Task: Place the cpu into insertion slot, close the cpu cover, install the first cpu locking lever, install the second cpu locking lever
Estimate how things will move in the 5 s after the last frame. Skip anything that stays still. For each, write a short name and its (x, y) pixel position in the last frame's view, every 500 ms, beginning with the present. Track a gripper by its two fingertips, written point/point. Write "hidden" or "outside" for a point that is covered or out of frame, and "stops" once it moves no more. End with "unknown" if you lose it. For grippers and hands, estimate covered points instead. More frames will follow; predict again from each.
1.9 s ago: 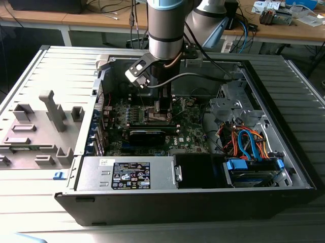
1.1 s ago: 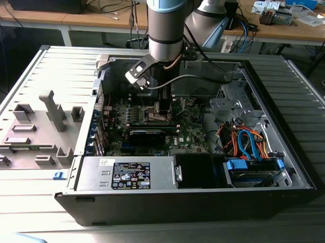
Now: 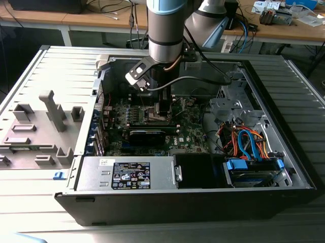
gripper: (163, 115)/(163, 104) (163, 115)/(163, 105) (163, 115)/(163, 105) (163, 116)/(163, 105) (163, 116)/(163, 105) (163, 117)/(163, 106) (163, 117)/(163, 106) (163, 117)/(162, 106) (157, 119)/(157, 109) stops

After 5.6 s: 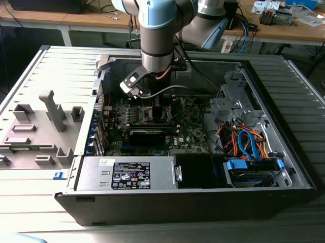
gripper: (157, 121)/(157, 111) (157, 121)/(157, 110) (157, 121)/(157, 110) (157, 121)/(157, 111) (157, 121)/(157, 111) (157, 121)/(157, 110) (157, 120)/(157, 109) (157, 119)/(157, 107) (157, 117)/(157, 110) (157, 114)/(157, 112) (158, 111)/(158, 111)

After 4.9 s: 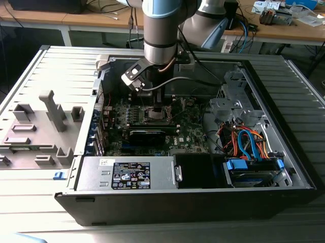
gripper: (158, 111)/(158, 111) (158, 109)/(158, 109) (158, 107)/(158, 107) (159, 103)/(159, 103) (159, 100)/(159, 100) (159, 98)/(159, 98) (159, 98)/(159, 98) (164, 98)/(163, 98) (168, 99)/(168, 98) (174, 99)/(174, 99) (180, 99)/(180, 99)

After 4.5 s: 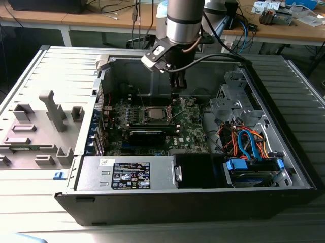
metal CPU socket cover: (177, 108) (177, 108) (177, 108) (177, 108) (177, 108) (176, 108) (174, 107) (173, 107) (172, 107) (169, 107) (167, 108)
gripper: (174, 99)/(174, 99) (180, 99)/(180, 99) (187, 100)/(187, 99) (191, 101)/(191, 101) (192, 102)/(192, 102) (192, 104)/(192, 103) (190, 104)/(190, 103) (185, 103)/(185, 103) (180, 103)/(180, 103) (176, 103)/(176, 103) (171, 103)/(171, 103)

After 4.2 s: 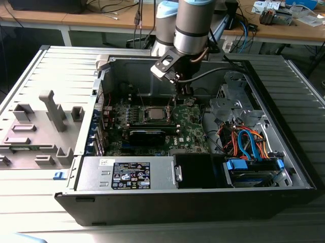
metal CPU socket cover: (171, 106) (168, 107) (165, 108) (162, 109) (160, 110) (158, 111) (157, 113) stops
gripper: (179, 103)/(179, 103) (175, 103)/(175, 103) (170, 103)/(170, 103) (166, 106)/(166, 106) (161, 108)/(161, 108) (157, 110)/(157, 110) (154, 111)/(154, 111) (152, 113)/(152, 113) (154, 113)/(154, 112) (157, 111)/(157, 111) (159, 108)/(159, 108)

